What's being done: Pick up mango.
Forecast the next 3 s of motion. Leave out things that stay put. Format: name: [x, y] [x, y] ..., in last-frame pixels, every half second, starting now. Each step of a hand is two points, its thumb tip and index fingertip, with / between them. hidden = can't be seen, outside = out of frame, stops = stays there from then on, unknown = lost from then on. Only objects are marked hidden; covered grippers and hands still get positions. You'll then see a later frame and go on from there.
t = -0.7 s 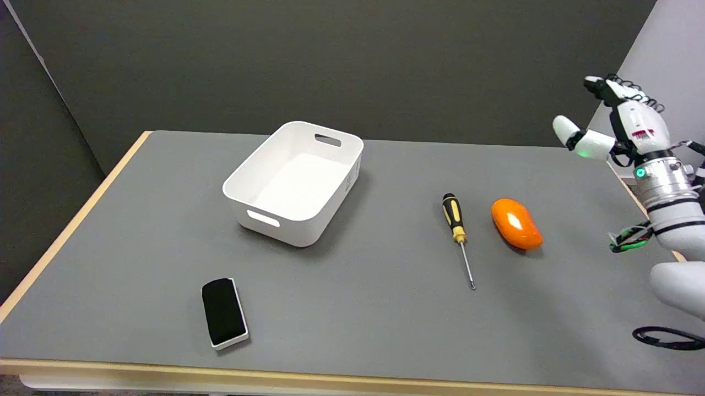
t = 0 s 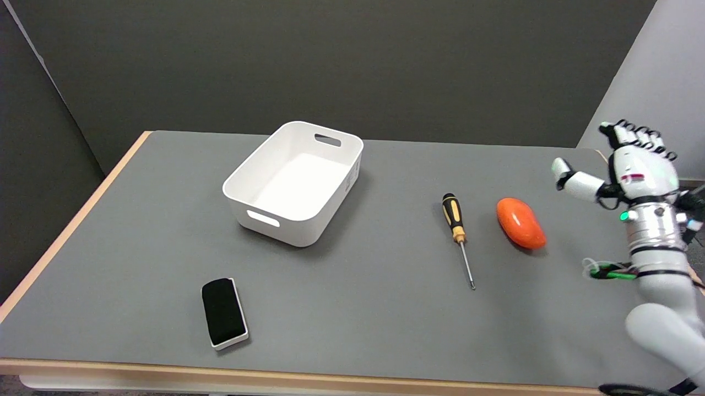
orange mango: [519, 223] [519, 223] [519, 223] [519, 223] [518, 221] [514, 217] [502, 206]
white robot hand: [557, 163]/[603, 126] [504, 185]/[550, 147] [501, 211]/[549, 183] [498, 209]/[544, 186] [497, 217]/[540, 198] [491, 226]/[527, 201] [476, 219]/[513, 186]

